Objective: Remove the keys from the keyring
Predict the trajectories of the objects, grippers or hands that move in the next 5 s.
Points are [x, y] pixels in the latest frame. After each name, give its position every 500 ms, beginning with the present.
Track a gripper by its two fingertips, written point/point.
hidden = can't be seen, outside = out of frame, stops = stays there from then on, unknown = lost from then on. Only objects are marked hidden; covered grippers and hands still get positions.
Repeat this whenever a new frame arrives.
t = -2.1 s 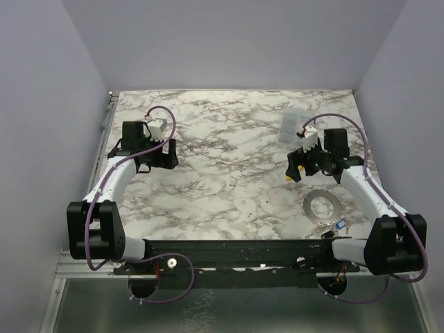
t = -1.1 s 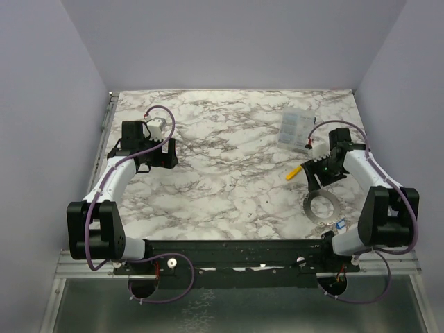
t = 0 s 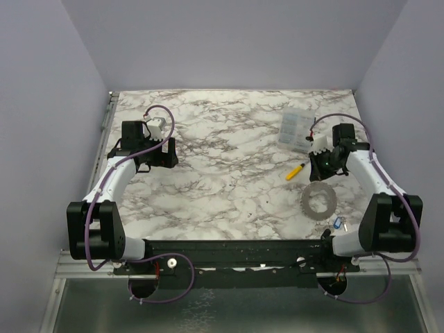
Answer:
large metal keyring with keys: [320, 203] [302, 176] [288, 156] [274, 143] [262, 145] [265, 145] [256, 152] [243, 160] [248, 159] stops
robot's left gripper: [158, 157]/[178, 161] [160, 151]/[180, 155] [171, 132]/[189, 140] [224, 132]/[238, 150] [246, 148]/[256, 164] [250, 151]/[253, 155] [248, 142]/[250, 145] [241, 142]/[242, 143] [243, 137]/[244, 138] [236, 142]/[242, 149] [241, 158]/[242, 162]
robot's right gripper: [312, 179]/[312, 179] [307, 154]/[307, 154] [302, 131]/[302, 131] [282, 123]/[282, 123] [267, 123]/[267, 123] [266, 125]/[266, 125] [259, 135]/[272, 125] [258, 158]/[269, 146] [253, 162]/[255, 154] [256, 156]/[256, 155] [254, 156]/[254, 156]

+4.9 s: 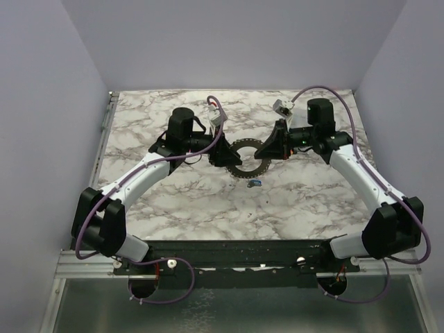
large metal keyring with keys: [248, 159] [248, 159] [242, 132] [243, 130] [243, 128] [244, 125] [245, 121] [245, 118] [246, 117] [247, 116] [250, 121]
robot's left gripper: [240, 156]/[242, 161] [242, 157]/[242, 158] [236, 133]/[236, 133] [237, 131]/[237, 131] [232, 129]/[234, 133] [220, 129]/[223, 135] [224, 136]/[227, 145] [234, 144]/[237, 153] [236, 144]/[237, 149] [238, 148]/[238, 148] [228, 145]/[228, 145]
robot's right gripper: [255, 155]/[254, 155] [255, 163]/[254, 149] [250, 157]/[252, 148] [245, 147]/[245, 143] [244, 144]/[244, 143] [245, 135]/[245, 134] [246, 126]/[246, 125] [246, 123]/[246, 123] [247, 123]/[246, 122] [247, 123]/[246, 122] [250, 128]/[250, 127]

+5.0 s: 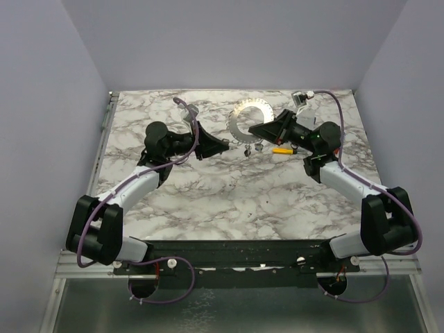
large metal keyring with keys: [250, 121] [249, 132] [248, 142] [217, 162] [230, 161] [215, 183] [233, 186] [245, 182] [227, 187] [230, 202] [231, 209]
robot's left gripper: [228, 145]/[228, 145] [222, 142]/[223, 142] [224, 147]/[224, 147] [224, 148]/[224, 149] [221, 159]/[221, 159] [223, 165]/[223, 165] [226, 168]/[226, 168] [229, 166]/[229, 166] [230, 168]/[230, 169] [229, 178]/[229, 178] [227, 186]/[227, 186]
robot's right gripper: [250, 128]/[250, 127] [249, 145]/[249, 144] [249, 159]/[249, 158] [248, 170]/[251, 168] [250, 166]/[251, 158] [249, 157]/[249, 148] [238, 170]/[237, 160] [237, 176]/[237, 161] [239, 181]/[237, 165] [240, 172]/[238, 158] [239, 172]/[237, 161]

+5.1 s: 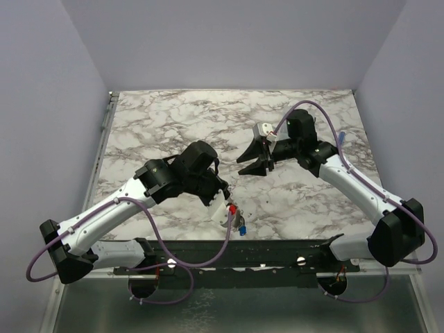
large metal keyring with keys: [231, 210] [232, 209] [236, 208] [235, 209] [232, 211] [232, 211] [228, 211] [229, 205] [234, 195] [245, 183] [240, 180]
robot's left gripper: [227, 187]/[227, 187] [227, 191]/[227, 192] [230, 191]/[229, 191] [231, 190]/[231, 190] [225, 190]/[225, 190] [219, 191]/[219, 192] [226, 186]/[226, 186] [230, 187]/[229, 188] [234, 183]/[234, 183] [235, 175]/[235, 175] [237, 173]/[237, 173]
robot's right gripper: [239, 172]/[236, 161] [239, 175]/[236, 164] [235, 195]/[230, 181] [231, 198]/[229, 193] [231, 195]/[231, 194] [232, 195]/[231, 194] [233, 197]/[233, 197] [235, 197]/[231, 185] [246, 173]/[246, 158] [250, 175]/[252, 163] [245, 176]/[247, 164]

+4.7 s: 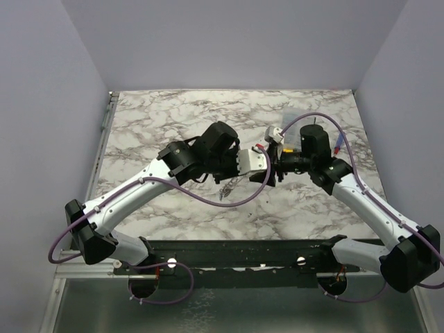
large metal keyring with keys: [237, 178] [242, 181] [239, 183] [238, 178] [216, 169] [225, 170] [231, 172] [230, 170] [229, 169] [232, 169] [233, 169]
robot's left gripper: [236, 172]/[236, 172] [239, 172]/[239, 173] [241, 171]/[241, 171] [231, 161]/[231, 162] [225, 160]/[225, 160] [229, 159]/[229, 159] [234, 161]/[234, 161] [234, 161]/[234, 161] [234, 161]/[234, 161] [235, 159]/[235, 160] [223, 156]/[223, 156]
robot's right gripper: [249, 178]/[252, 167] [243, 177]/[244, 164] [242, 174]/[243, 169] [244, 167]/[244, 167] [244, 168]/[244, 167] [240, 167]/[241, 157] [234, 171]/[234, 162] [234, 163]/[235, 157] [233, 163]/[235, 154] [234, 161]/[235, 158] [237, 157]/[237, 157]

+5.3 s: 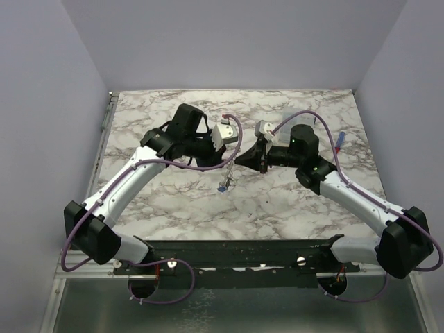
large metal keyring with keys: [230, 169] [235, 175] [232, 176] [230, 174] [230, 174] [232, 175] [233, 182] [234, 184] [236, 182] [236, 179] [237, 176]
robot's left gripper: [222, 163]/[223, 165] [219, 161]/[220, 169] [229, 163]/[229, 168] [232, 164]/[232, 166] [232, 166]/[232, 166] [231, 166]/[231, 166] [230, 173]/[230, 174] [234, 174]/[233, 174] [233, 171]/[233, 175] [225, 162]/[227, 170] [232, 166]/[232, 167]
robot's right gripper: [235, 160]/[235, 160] [234, 165]/[234, 165] [233, 169]/[233, 169] [233, 166]/[233, 166] [233, 166]/[233, 166] [235, 173]/[235, 164] [234, 172]/[233, 163] [233, 173]/[232, 168] [234, 171]/[234, 171] [232, 163]/[232, 163] [230, 159]/[230, 159]

